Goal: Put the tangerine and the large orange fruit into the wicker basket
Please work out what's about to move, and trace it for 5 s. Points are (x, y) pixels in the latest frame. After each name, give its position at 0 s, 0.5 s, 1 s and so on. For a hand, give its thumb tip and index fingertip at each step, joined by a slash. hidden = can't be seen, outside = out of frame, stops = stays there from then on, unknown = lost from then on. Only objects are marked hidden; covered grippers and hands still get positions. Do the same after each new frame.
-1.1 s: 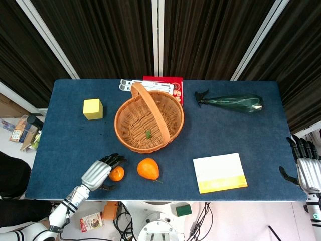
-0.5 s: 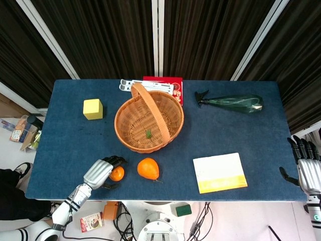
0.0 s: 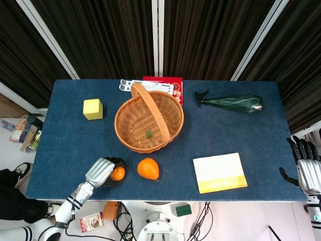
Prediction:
small tangerine: (117, 173) (109, 165) (114, 147) (131, 126) (144, 117) (148, 122) (146, 124) stops
left robot hand: (120, 182)/(127, 165) (113, 174)/(118, 158) (119, 155)/(122, 140) (136, 134)/(139, 119) (150, 124)/(150, 109) (151, 131)/(159, 103) (141, 133)/(149, 112) (107, 151)/(111, 134) (106, 171)/(111, 156) (126, 178)/(135, 160) (137, 178)/(148, 158)

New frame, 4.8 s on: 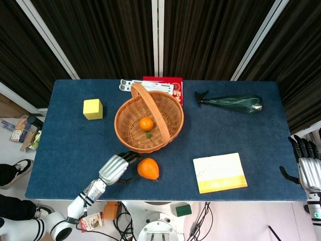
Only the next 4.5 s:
large orange fruit: (148, 169) (148, 169) (149, 170) (147, 172) (130, 161) (114, 130) (136, 127) (153, 125) (168, 123) (164, 120)
left robot hand: (133, 178)/(143, 158) (144, 178)/(154, 159) (149, 180)/(160, 161) (148, 181)/(156, 165) (130, 170)/(139, 153) (116, 141)/(121, 121) (137, 137)/(141, 118) (151, 135)/(153, 114) (142, 134)/(144, 110) (112, 137)/(118, 113)

